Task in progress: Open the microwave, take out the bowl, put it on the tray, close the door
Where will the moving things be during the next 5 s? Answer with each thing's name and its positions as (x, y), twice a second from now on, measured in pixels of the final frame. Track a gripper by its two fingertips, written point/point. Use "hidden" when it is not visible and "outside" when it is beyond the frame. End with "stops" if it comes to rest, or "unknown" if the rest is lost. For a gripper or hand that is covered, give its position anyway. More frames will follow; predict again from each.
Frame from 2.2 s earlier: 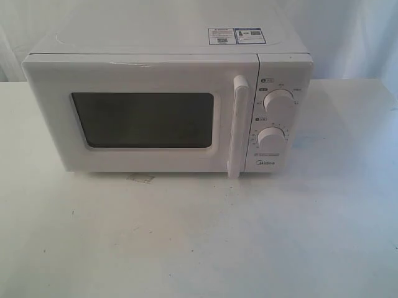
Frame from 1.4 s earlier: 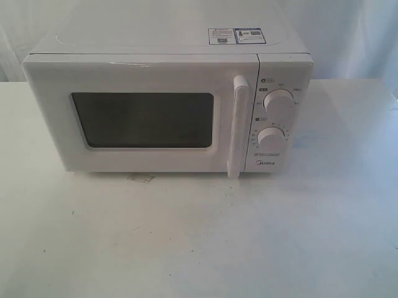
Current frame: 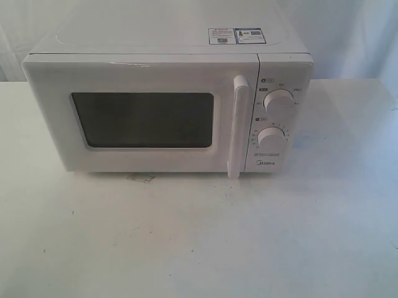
white microwave door: (147, 115) (147, 115) (147, 115) (147, 115) (147, 115) (147, 115) (147, 115) (147, 115) (147, 115) (146, 119) (146, 127)
robot's right gripper: outside outside (394, 103)/(394, 103) (275, 142)/(275, 142) (289, 127)/(289, 127) (264, 136)/(270, 129) (238, 134)/(256, 115) (233, 118)/(249, 103) (220, 121)/(238, 105) (220, 117)/(234, 105) (210, 141)/(214, 134)

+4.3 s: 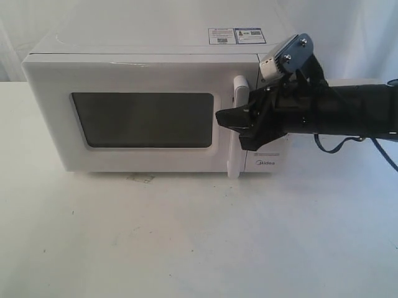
white microwave door: (147, 115) (146, 123) (145, 128) (145, 128) (110, 161) (55, 187) (34, 189) stops
robot's right gripper: (216, 120)/(232, 106) (220, 117)/(233, 106) (212, 139)/(216, 133) (206, 154)/(219, 139) (257, 255)/(273, 247) (243, 202)/(243, 202) (183, 135)/(183, 135) (171, 150)/(171, 150) (71, 183)/(71, 183) (152, 150)/(152, 150) (154, 156)/(154, 156)

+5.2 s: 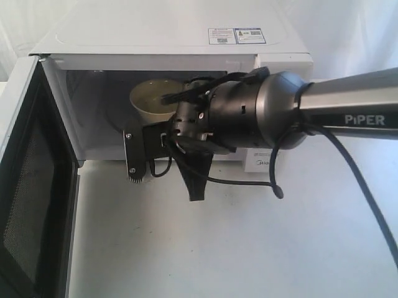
beige bowl: (160, 101) (160, 101) (160, 101) (160, 101) (160, 101) (160, 101) (160, 101) (163, 98) (159, 99) (173, 120) (231, 163)
robot's right gripper: (185, 152)/(185, 152) (133, 145)/(132, 138) (150, 155)/(150, 125) (147, 135)/(150, 107) (150, 140)/(152, 114) (154, 131)/(159, 105) (152, 131)/(157, 106) (147, 129)/(152, 106) (146, 125)/(147, 123) (141, 134)/(142, 132) (171, 185)/(173, 183)

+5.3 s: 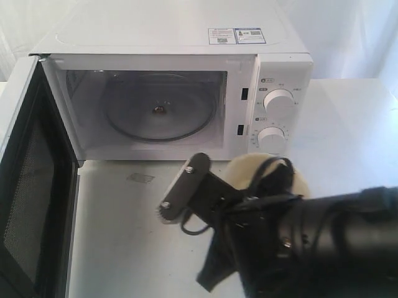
beige bowl: (266, 189) (331, 221) (339, 240) (323, 247) (318, 248) stops
robot's right gripper: (238, 220)/(240, 217) (352, 261)/(355, 259) (314, 250)/(317, 249) (293, 267)/(296, 266) (279, 266)/(287, 262) (239, 247)/(263, 234) (256, 161)/(256, 161) (260, 131)/(260, 131) (262, 133)/(262, 133) (323, 113)/(323, 113) (373, 103)/(373, 103)

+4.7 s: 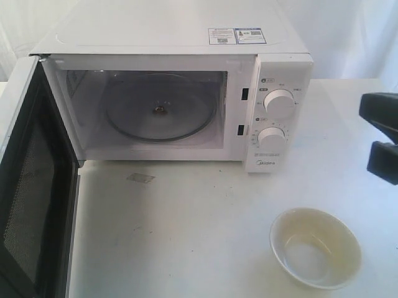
white microwave door: (34, 189) (34, 189) (34, 189) (94, 159) (143, 133) (147, 119) (147, 118) stops
robot's left gripper: outside outside outside (40, 136)/(40, 136) (33, 149)/(34, 149) outside outside outside stops
robot's right gripper: (359, 104)/(360, 104) (369, 101)/(369, 101) (366, 100)/(367, 100) (268, 116)/(268, 116) (183, 111)/(183, 111) (212, 95)/(212, 95) (212, 87)/(212, 87) (219, 82)/(219, 82) (213, 82)/(213, 82) (207, 54)/(207, 54) (211, 52)/(211, 52)

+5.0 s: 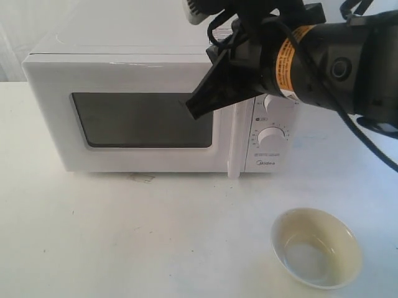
robot's right gripper: (210, 53)/(210, 53) outside outside outside outside outside outside outside outside stops

